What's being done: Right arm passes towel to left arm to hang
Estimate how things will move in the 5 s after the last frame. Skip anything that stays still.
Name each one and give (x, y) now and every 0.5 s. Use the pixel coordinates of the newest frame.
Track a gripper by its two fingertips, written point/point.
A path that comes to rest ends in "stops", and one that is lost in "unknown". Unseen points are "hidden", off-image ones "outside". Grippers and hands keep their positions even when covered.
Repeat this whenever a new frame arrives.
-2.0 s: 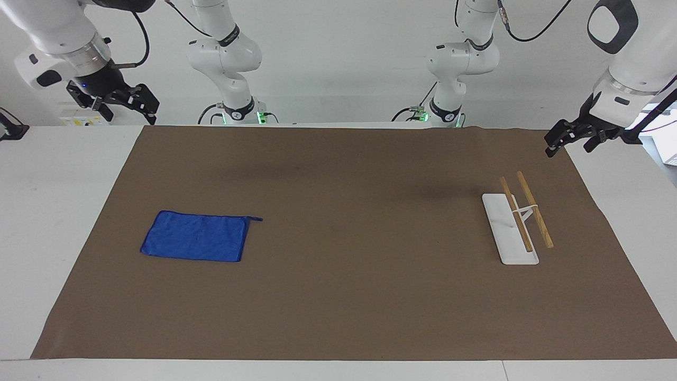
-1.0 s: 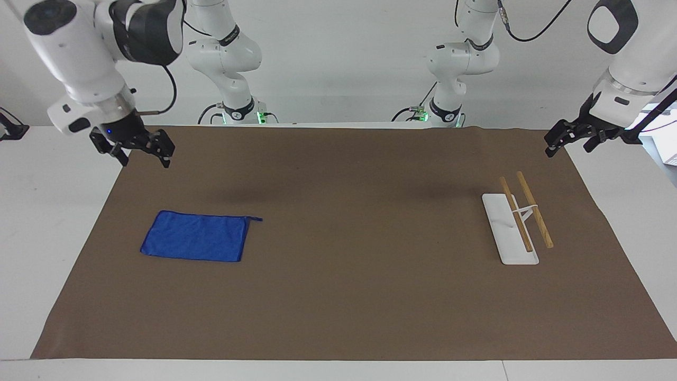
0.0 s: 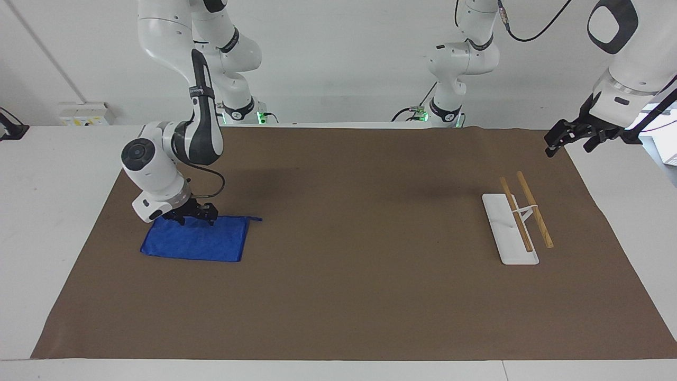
blue towel: (197, 236) (197, 236) (197, 236) (198, 235) (230, 231) (307, 205) (366, 188) (374, 185) stops
robot's left gripper: (551, 154)/(586, 149) (551, 154)/(586, 149) (546, 150)/(581, 146) (542, 143)/(577, 139) (546, 141)/(581, 136) (486, 177)/(509, 162) (426, 194)/(442, 177) (409, 188)/(425, 171) (403, 186)/(417, 171) (404, 187)/(415, 172) (403, 186)/(409, 171)
robot's right gripper: (185, 223)/(212, 223) (188, 224)/(214, 223) (190, 223)/(212, 222) (200, 223)/(203, 223) (224, 213)/(225, 212) (304, 188)/(305, 188) (368, 168)/(369, 168) (377, 164)/(378, 165) stops

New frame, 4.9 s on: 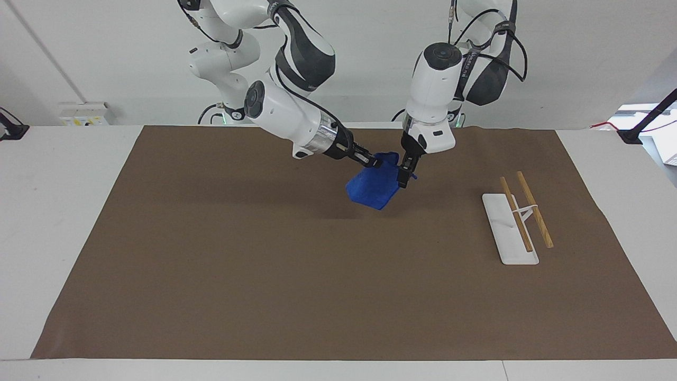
blue towel: (376, 183) (378, 183) (377, 186) (386, 193) (402, 201) (472, 210) (521, 210) (540, 213) (541, 216) (538, 217) (524, 224)
robot's left gripper: (403, 187)/(410, 170) (405, 183)/(405, 179) (405, 182)/(405, 181) (405, 182)/(405, 181) (422, 182)/(423, 181) (499, 188)/(499, 187) (564, 193)/(564, 192) (599, 197)/(599, 196) (593, 200)/(594, 199) (587, 203)/(588, 202) (578, 203)/(590, 186)
robot's right gripper: (379, 163)/(380, 164) (379, 163)/(380, 163) (379, 163)/(380, 163) (375, 159)/(384, 166) (336, 175)/(363, 179) (227, 178)/(262, 182) (117, 128)/(160, 130) (126, 129)/(167, 129) stops

